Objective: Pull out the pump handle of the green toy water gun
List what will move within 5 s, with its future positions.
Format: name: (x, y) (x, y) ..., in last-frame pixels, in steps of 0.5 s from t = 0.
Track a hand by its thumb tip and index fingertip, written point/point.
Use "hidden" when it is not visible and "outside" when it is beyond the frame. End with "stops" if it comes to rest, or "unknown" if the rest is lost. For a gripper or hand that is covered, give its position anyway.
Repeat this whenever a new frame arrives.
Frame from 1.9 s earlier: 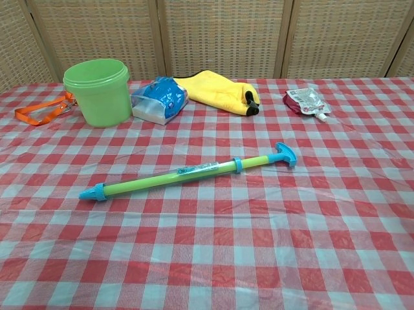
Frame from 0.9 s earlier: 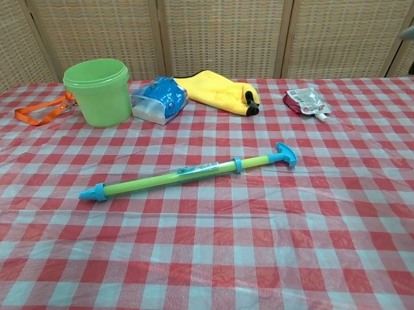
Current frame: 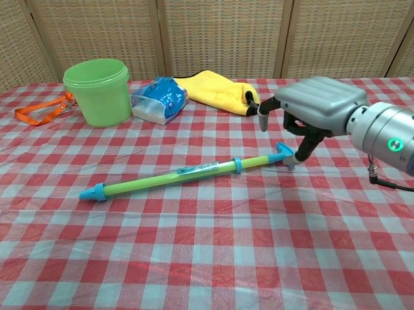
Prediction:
green toy water gun: (190, 174) (190, 174) (190, 174) (191, 175) (193, 176) (198, 176) (209, 165) (220, 153) (221, 149) (220, 140) (219, 130)
left robot hand: outside outside outside outside outside outside outside outside outside (10, 144)/(29, 100) (59, 149)/(72, 109)
right robot hand: (284, 161)/(264, 130) (270, 166)/(253, 142) (265, 168)/(250, 150) (268, 169)/(256, 155) (269, 169)/(262, 157) (273, 167)/(269, 154) (282, 146)/(278, 134) (291, 126)/(287, 114) (291, 117)/(288, 105) (289, 112)/(286, 100) (289, 107)/(287, 94)

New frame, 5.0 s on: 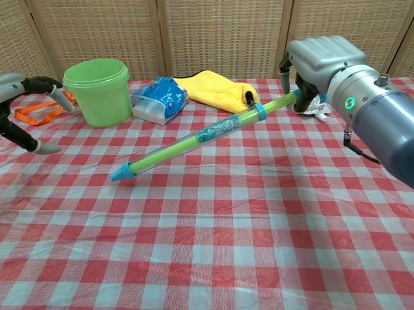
green toy water gun: (219, 130) (225, 124) (228, 119) (231, 115) (231, 115) (231, 113) (228, 109) (225, 103) (226, 100) (233, 98) (242, 95)
left robot hand: (59, 149)/(72, 109) (100, 153)/(109, 118) (131, 158)/(137, 127) (145, 162)/(148, 136) (150, 160)/(152, 137) (153, 157)/(152, 138) (143, 153)/(139, 134) (126, 149)/(123, 132) (109, 148)/(108, 132) (100, 152)/(97, 134) (101, 155)/(98, 137)
right robot hand: (289, 107)/(287, 94) (295, 101)/(293, 88) (300, 97)/(298, 85) (302, 93)/(302, 80) (303, 93)/(303, 79) (304, 92)/(304, 78) (308, 87)/(309, 74) (318, 81)/(321, 67) (338, 75)/(340, 61) (363, 67)/(366, 52) (384, 56)/(386, 41)

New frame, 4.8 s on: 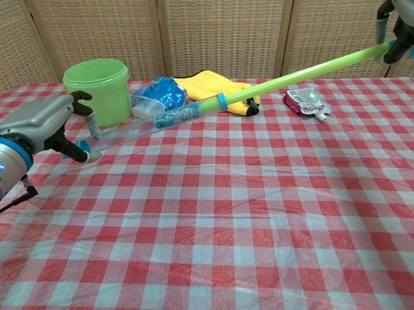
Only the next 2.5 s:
green toy water gun: (239, 96) (247, 94) (258, 97) (276, 115) (262, 145) (262, 145)
left robot hand: (100, 155)/(98, 137) (101, 154)/(98, 136) (100, 154)/(101, 130) (92, 156)/(103, 103) (76, 156)/(88, 93) (28, 171)/(48, 92)
right robot hand: (377, 59)/(380, 44) (392, 54)/(394, 38) (400, 57)/(401, 42) outside outside (413, 55)/(400, 15)

